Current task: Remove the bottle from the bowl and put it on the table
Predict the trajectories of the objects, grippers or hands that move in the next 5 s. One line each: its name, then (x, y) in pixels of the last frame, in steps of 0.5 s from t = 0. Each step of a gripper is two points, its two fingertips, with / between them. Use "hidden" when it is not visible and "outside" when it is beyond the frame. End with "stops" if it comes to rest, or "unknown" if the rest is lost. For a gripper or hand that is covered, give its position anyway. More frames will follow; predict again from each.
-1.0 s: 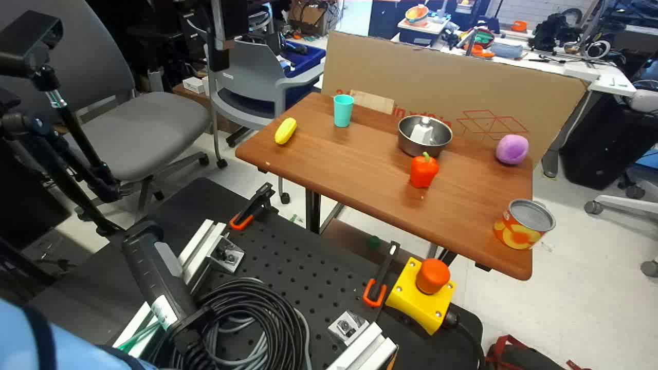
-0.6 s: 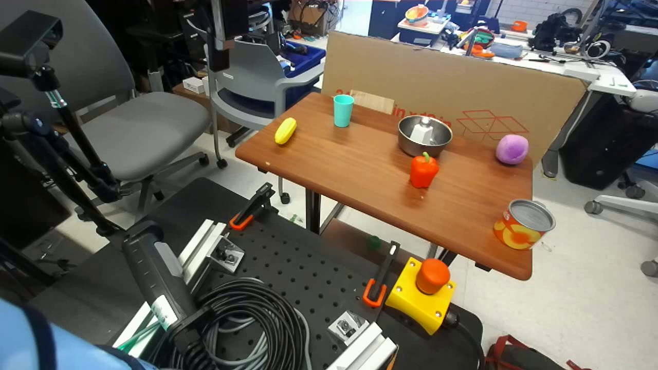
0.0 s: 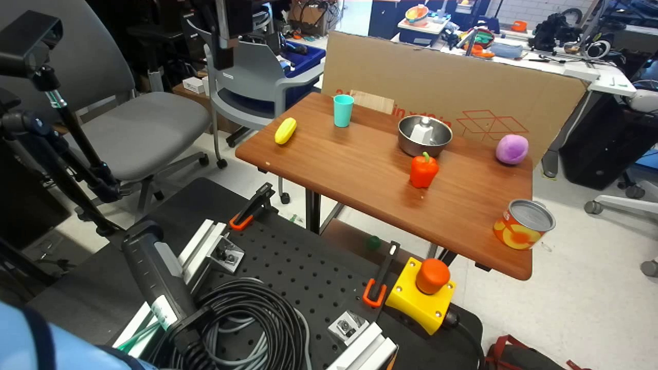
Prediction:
white bottle with silver cap: (421, 136) (421, 136) (421, 136) (421, 136) (421, 136) (421, 136) (421, 135) (421, 128) (411, 92) (368, 79) (336, 121)
gripper: (224, 65)/(176, 32) (335, 41)/(299, 7) (400, 61)/(371, 32) (424, 90)/(395, 66) (446, 102)/(417, 80) (445, 123)/(418, 102) (433, 131)/(413, 117) (433, 117)/(425, 112) (429, 74)/(421, 69) (372, 57)/(364, 51) (346, 108)/(337, 102)

